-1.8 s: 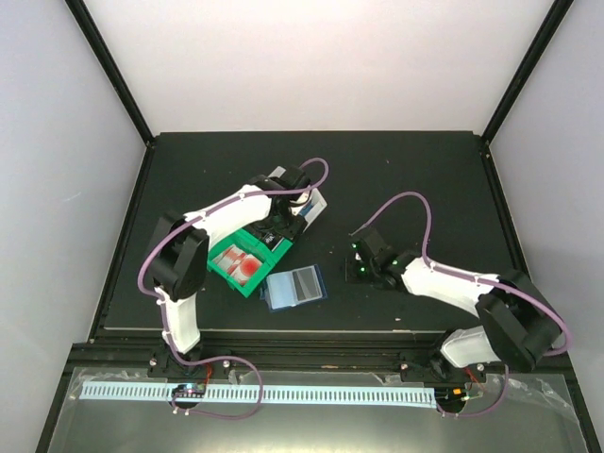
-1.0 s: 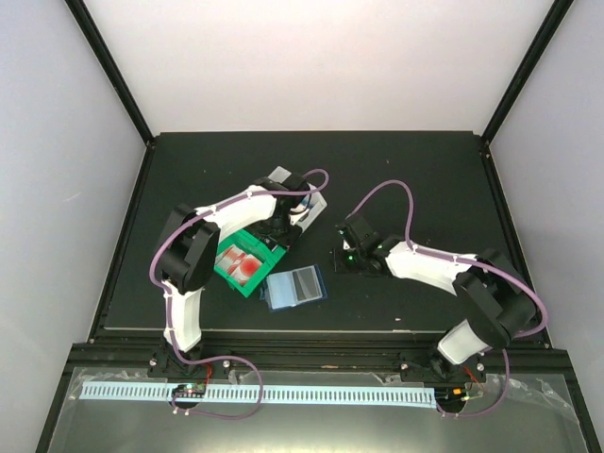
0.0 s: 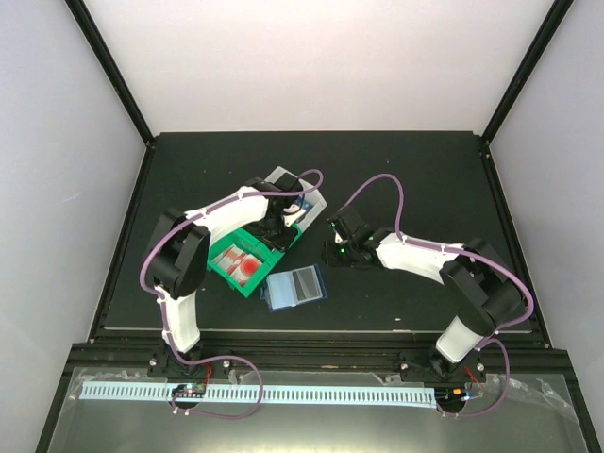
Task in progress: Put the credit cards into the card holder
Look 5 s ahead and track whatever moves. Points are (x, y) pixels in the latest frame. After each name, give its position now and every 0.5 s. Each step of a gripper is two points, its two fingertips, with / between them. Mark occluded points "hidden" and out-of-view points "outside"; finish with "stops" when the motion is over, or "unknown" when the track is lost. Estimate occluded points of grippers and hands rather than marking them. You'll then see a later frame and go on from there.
right gripper: (326, 265)/(325, 243) (325, 265)/(324, 244) (324, 265)/(323, 245) (322, 266)/(321, 246) (319, 267)/(318, 248) (318, 268)/(317, 249) (318, 268)/(317, 249) (317, 267)/(316, 247) (312, 262)/(312, 243) (308, 259)/(308, 241) (306, 259)/(306, 241)

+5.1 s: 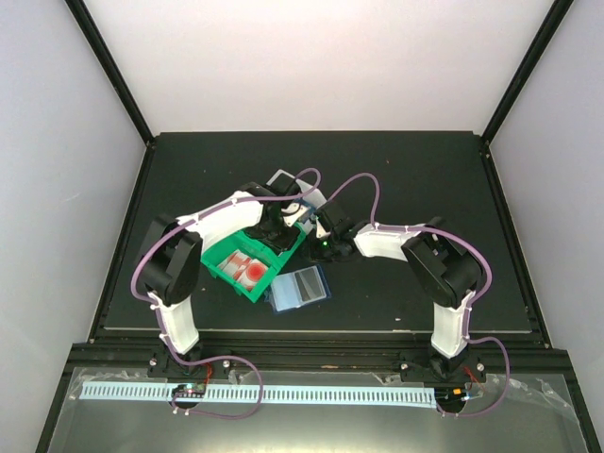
black credit card: hidden hidden (275, 239) (275, 239) (274, 235) (273, 228) (281, 213) (298, 219) (305, 229) (316, 256) (313, 270)
left gripper: (286, 249)/(270, 239) (285, 248)/(271, 239) (282, 245)/(273, 239) (280, 242)/(275, 238) (278, 239)/(274, 236) (273, 233)/(270, 230) (278, 224)/(276, 219) (291, 227)/(291, 223) (291, 240)/(291, 237) (285, 268)/(285, 260) (280, 279)/(280, 267)
right gripper: (306, 259)/(306, 241) (305, 259)/(305, 241) (304, 258)/(305, 241) (304, 258)/(305, 241) (303, 257)/(304, 240) (301, 254)/(303, 238) (302, 235)/(302, 227) (301, 232)/(301, 228) (308, 237)/(308, 234) (318, 261)/(318, 257) (315, 272)/(314, 268)

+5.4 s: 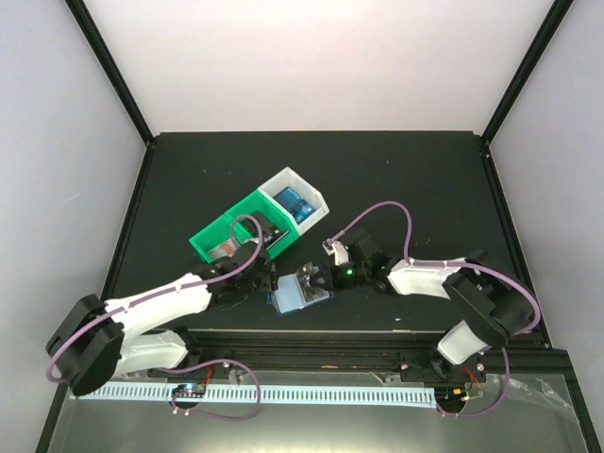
black credit card: (311, 282) (310, 287) (303, 288) (298, 290) (294, 291) (292, 293) (291, 293) (291, 293) (293, 290) hidden hidden
blue card holder: (301, 290) (299, 290) (296, 290) (296, 291) (299, 291) (300, 291) (300, 292) (301, 291) (303, 288) (311, 276) (319, 279)
left gripper: (277, 288)/(276, 274) (276, 299)/(274, 291) (274, 300)/(272, 292) (275, 300)/(273, 292) (275, 300)/(273, 292) (276, 301)/(274, 293) (275, 301)/(273, 294) (272, 301)/(270, 294) (273, 296)/(272, 290) (292, 273)/(292, 269) (310, 273)/(309, 269)
right gripper: (311, 282)/(311, 278) (311, 289)/(310, 285) (304, 290)/(303, 286) (297, 292)/(296, 288) (291, 292)/(290, 289) (286, 295)/(285, 291) (290, 296)/(288, 288) (310, 287)/(305, 274) (325, 285)/(321, 272) (337, 282)/(336, 266) (332, 281)/(329, 267)

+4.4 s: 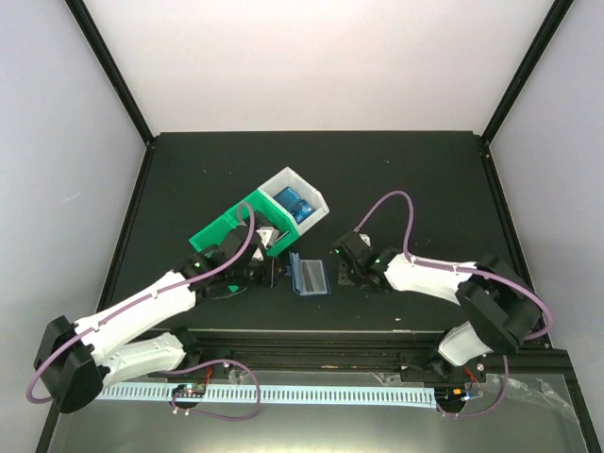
left gripper: (288, 273)/(288, 269) (307, 272)/(306, 268) (319, 273)/(318, 268) (324, 269)/(324, 261) (330, 266)/(330, 254) (329, 256)/(328, 246) (312, 266)/(311, 257) (301, 281)/(300, 272) (306, 282)/(305, 274) (309, 282)/(307, 276) (313, 277)/(312, 272)
right gripper: (339, 282)/(338, 266) (332, 281)/(329, 267) (331, 282)/(328, 268) (333, 284)/(329, 272) (336, 287)/(330, 275) (340, 286)/(336, 271) (334, 286)/(329, 268) (319, 288)/(313, 271) (319, 287)/(314, 272) (323, 280)/(319, 267) (328, 273)/(325, 261)

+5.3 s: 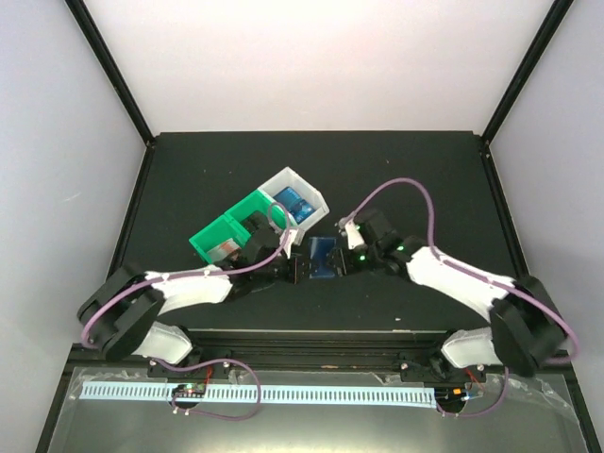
blue card holder: (323, 257) (327, 230) (320, 241) (324, 233) (328, 225) (326, 217) (320, 213) (316, 220) (306, 243) (308, 258) (313, 271)
left gripper: (317, 270)/(316, 265) (320, 244)/(319, 241) (308, 251)/(307, 247) (301, 241)/(301, 236) (294, 230)/(295, 224) (301, 206)/(302, 197) (314, 210)/(316, 199) (318, 228)/(318, 223) (308, 251)/(308, 247) (308, 266)/(308, 263) (312, 278)/(312, 275)
right gripper: (332, 268)/(329, 257) (345, 234)/(342, 226) (330, 246)/(342, 223) (333, 240)/(342, 225) (337, 234)/(342, 227) (333, 223)/(336, 217) (329, 218)/(332, 213) (331, 222)/(333, 216) (329, 246)/(328, 238) (332, 265)/(333, 260) (335, 271)/(336, 266)

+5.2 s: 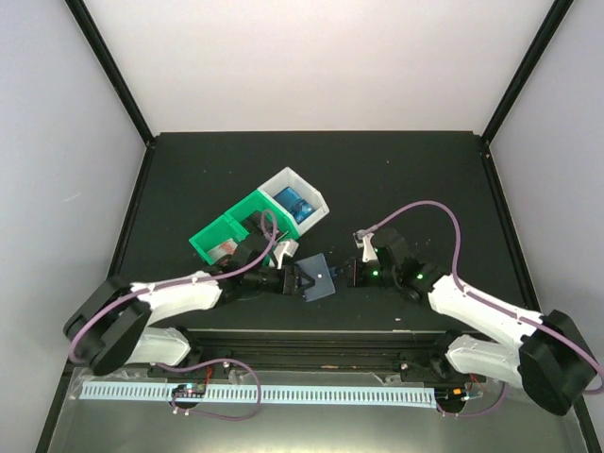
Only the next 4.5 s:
blue card holder: (315, 277) (322, 286) stops
right gripper: (337, 274)/(337, 269) (339, 285)/(338, 278) (338, 285)/(336, 279) (338, 282)/(336, 276) (335, 280)/(333, 275) (329, 282)/(327, 277) stops

